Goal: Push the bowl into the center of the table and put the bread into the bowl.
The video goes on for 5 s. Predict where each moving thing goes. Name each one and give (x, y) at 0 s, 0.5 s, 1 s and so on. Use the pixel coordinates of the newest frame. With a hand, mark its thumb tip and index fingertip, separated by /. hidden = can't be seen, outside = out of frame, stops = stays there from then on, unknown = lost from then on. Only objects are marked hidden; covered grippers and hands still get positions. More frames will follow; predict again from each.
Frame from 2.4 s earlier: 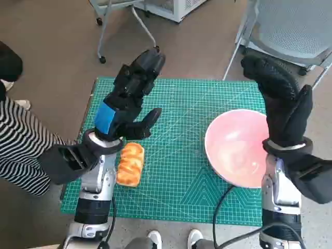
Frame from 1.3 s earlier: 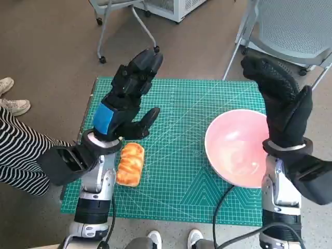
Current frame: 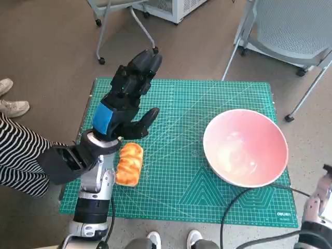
pink bowl: (246, 148) (246, 148) (244, 147) (232, 141) (217, 132) (207, 127) (199, 125) stops
hand on the left: (157, 109)/(159, 56) (156, 109)/(159, 54) (155, 109)/(158, 53) (154, 109)/(156, 52) (151, 109)/(152, 52) (148, 108)/(146, 53) (147, 108)/(144, 53) (148, 109)/(143, 54) (149, 109)/(145, 54) (150, 110)/(146, 55) (145, 112)/(144, 54)
hand on the right: outside (331, 119)/(323, 109) (325, 117)/(306, 107) (306, 107)/(282, 99) (292, 94)/(268, 85) (279, 87)/(254, 79) (269, 84)/(243, 78) (272, 83)/(244, 76) (291, 80)/(247, 63) (303, 79)/(247, 54) (292, 86)/(232, 59)

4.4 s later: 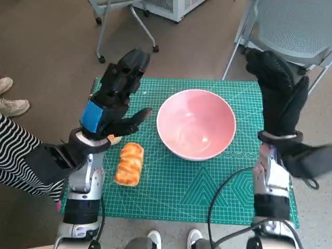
long bread loaf: (130, 164) (130, 164) (130, 164) (130, 164) (130, 164) (130, 164) (131, 165) (133, 165) (134, 165) (131, 163) (127, 156)
hand on the left: (150, 110)/(147, 55) (146, 112)/(145, 55) (124, 123)/(137, 82) (96, 137)/(127, 117) (108, 144)/(133, 140) (113, 153)/(143, 150) (118, 162)/(153, 159) (122, 167)/(159, 166) (120, 168)/(155, 170) (118, 167)/(146, 170) (114, 160)/(143, 161)
hand on the right: (306, 78)/(250, 53) (294, 85)/(235, 58) (292, 87)/(234, 61) (292, 88)/(235, 63) (293, 88)/(236, 64) (295, 89)/(237, 65) (296, 91)/(239, 67) (298, 94)/(241, 69) (300, 96)/(244, 71) (303, 96)/(246, 70) (304, 97)/(246, 70)

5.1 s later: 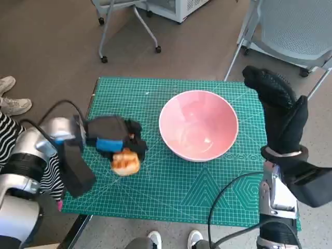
long bread loaf: (127, 154) (154, 124) (181, 94) (199, 101) (200, 115) (190, 113) (196, 129) (200, 128) stops
hand on the left: (113, 158)/(142, 158) (141, 132)/(175, 124) (169, 106)/(207, 89) (187, 114)/(220, 98) (190, 127)/(223, 106) (185, 125)/(225, 93) (159, 116)/(205, 73) (120, 117)/(157, 71) (107, 124)/(138, 78) (107, 132)/(134, 87) (111, 141)/(135, 100)
hand on the right: (304, 97)/(246, 70) (308, 97)/(249, 70) (312, 97)/(252, 70) (319, 98)/(258, 68) (321, 101)/(260, 70) (321, 101)/(260, 70) (316, 100)/(257, 70) stops

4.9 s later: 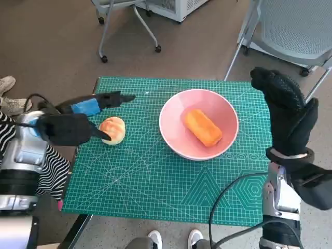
round bread bun: (112, 131) (112, 131) (112, 131) (112, 126) (132, 116) (164, 103) (188, 117) (193, 129) (191, 136) (190, 137) (189, 138)
hand on the left: (110, 139)/(135, 97) (112, 147)/(135, 111) (112, 147)/(134, 120) (110, 140)/(131, 122) (129, 129)/(150, 116) (163, 118)/(183, 105) (185, 131)/(206, 123) (189, 140)/(219, 126) (182, 138)/(220, 109) (161, 114)/(192, 61) (140, 91)/(164, 13)
hand on the right: (315, 100)/(255, 72) (318, 99)/(257, 71) (320, 100)/(259, 71) (321, 100)/(259, 72) (320, 99)/(258, 71) (317, 97)/(256, 70) (319, 97)/(256, 70) (322, 98)/(258, 70) (325, 98)/(260, 69) (327, 89)/(256, 58) (328, 79)/(253, 48)

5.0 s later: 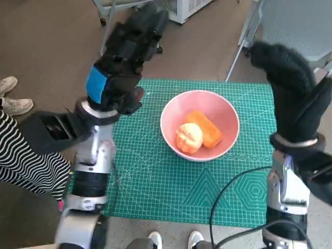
hand on the left: (140, 91)/(164, 13) (141, 95)/(162, 19) (142, 99)/(160, 26) (145, 102)/(156, 30) (156, 94)/(155, 29) (165, 90)/(157, 29) (168, 91)/(162, 30) (167, 91)/(162, 32) (164, 91)/(160, 33) (161, 91)/(158, 34) (159, 91)/(155, 34)
hand on the right: (328, 79)/(253, 48) (327, 73)/(253, 43) (326, 66)/(253, 37) (326, 62)/(255, 32) (326, 63)/(255, 33) (325, 65)/(255, 35) (325, 67)/(256, 37) (322, 66)/(255, 37) (318, 63)/(253, 36) (309, 60)/(247, 35) (298, 58)/(239, 37)

